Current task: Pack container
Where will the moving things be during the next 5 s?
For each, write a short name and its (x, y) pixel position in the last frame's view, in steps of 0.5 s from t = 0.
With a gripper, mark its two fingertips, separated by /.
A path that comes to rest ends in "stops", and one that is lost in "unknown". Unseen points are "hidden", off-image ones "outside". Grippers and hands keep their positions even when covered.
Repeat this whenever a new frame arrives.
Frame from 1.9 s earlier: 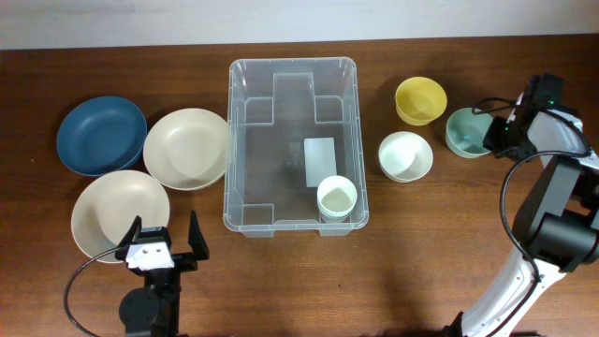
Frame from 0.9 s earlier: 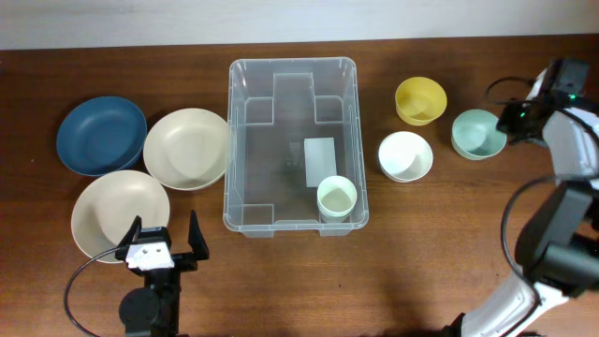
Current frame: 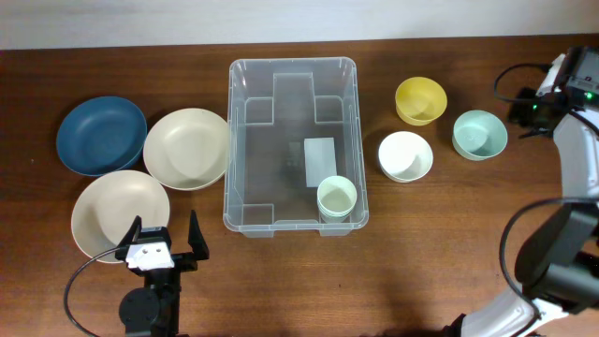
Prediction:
mint green bowl: (479, 135) (479, 135) (479, 135) (478, 133) (480, 126) (491, 103) (423, 96) (346, 121) (299, 162) (261, 194) (262, 196)
robot's right gripper: (513, 110)/(534, 118) (493, 127)/(520, 137) (490, 137)/(503, 142) (493, 139)/(493, 139) (498, 134)/(498, 134) (511, 112)/(511, 112) (452, 69)/(452, 69) (319, 129)/(319, 129) (288, 164)/(288, 164) (274, 174)/(274, 174) (276, 179)/(276, 179)

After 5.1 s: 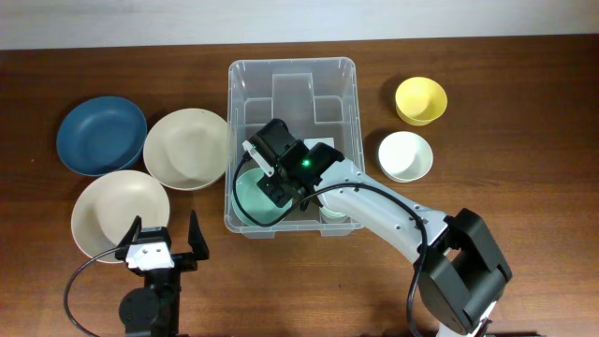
mint green bowl: (262, 197) (269, 200) (277, 195) stops
yellow bowl: (421, 101) (421, 101) (421, 101) hidden hidden (421, 101) (421, 101) (423, 101) (430, 103) (434, 105) (434, 105)
robot's right gripper: (276, 179)/(276, 179) (275, 187)/(283, 179) (280, 164)/(289, 156) (347, 76)/(366, 70) (446, 68)/(495, 74) (425, 83)/(465, 90) (419, 92)/(452, 98) (433, 106)/(440, 107) (452, 106)/(452, 106) (479, 69)/(479, 69) (457, 82)/(490, 88)

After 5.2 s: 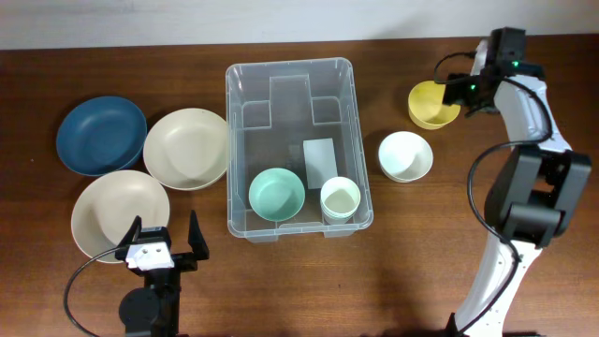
yellow bowl: (434, 105) (433, 107) (428, 95) (436, 76) (344, 111) (294, 156) (275, 183) (276, 194) stops
robot's right gripper: (445, 96)/(476, 102) (449, 113)/(449, 114) (442, 99)/(442, 99) (444, 79)/(444, 79) (350, 104)/(350, 104) (286, 147)/(286, 147) (287, 161)/(287, 161) (281, 169)/(290, 158) (285, 162)/(300, 149) (356, 129)/(379, 122) (409, 125)/(436, 125)

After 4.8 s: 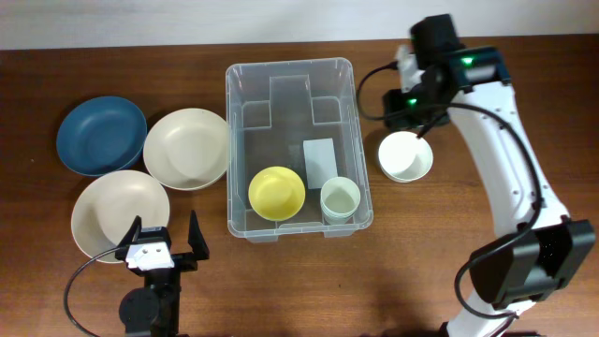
small white bowl: (405, 156) (405, 156) (405, 156) (405, 156) (404, 154) (422, 123) (393, 131) (329, 167) (287, 190) (276, 194) (276, 194)
robot's right gripper: (389, 121)/(414, 118) (415, 141)/(441, 143) (410, 158)/(434, 160) (408, 156)/(431, 159) (418, 152)/(420, 153) (431, 139)/(431, 139) (422, 104)/(422, 104) (306, 161)/(306, 161) (282, 170)/(282, 170) (275, 178)/(288, 160) (281, 160)/(297, 143)

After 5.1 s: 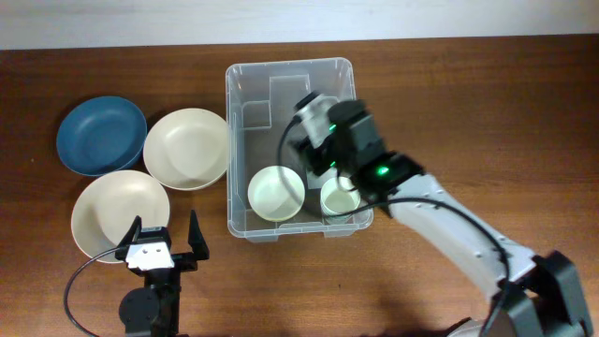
robot's left gripper: (141, 217)/(193, 211) (141, 217)/(193, 211) (141, 217)/(193, 211) (141, 217)/(193, 211) (122, 204)/(180, 199) (65, 179)/(143, 169) (90, 141)/(160, 141) (97, 143)/(156, 133) (39, 212)/(74, 171) (62, 250)/(91, 207) (74, 264)/(100, 221)
robot's right gripper: (296, 137)/(318, 121) (440, 101)/(487, 107) (472, 106)/(520, 118) stops

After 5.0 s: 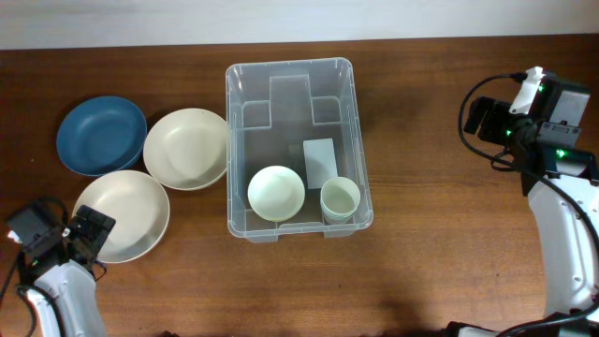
cream plate: (121, 216) (121, 216) (120, 215) (119, 199) (125, 154) (131, 110) (185, 89) (230, 92) (274, 96) (300, 108) (300, 132)
blue plate: (101, 136) (101, 136) (100, 133) (97, 124) (96, 121) stops
robot's left gripper: (74, 264)/(100, 221) (84, 268)/(106, 229) (93, 257)/(101, 243) (98, 248)/(98, 248) (86, 246)/(86, 245) (51, 147)/(52, 146) (176, 96)/(177, 95) (240, 97)/(240, 97) (250, 79)/(250, 79) (257, 99)/(258, 99) (249, 94)/(268, 94)

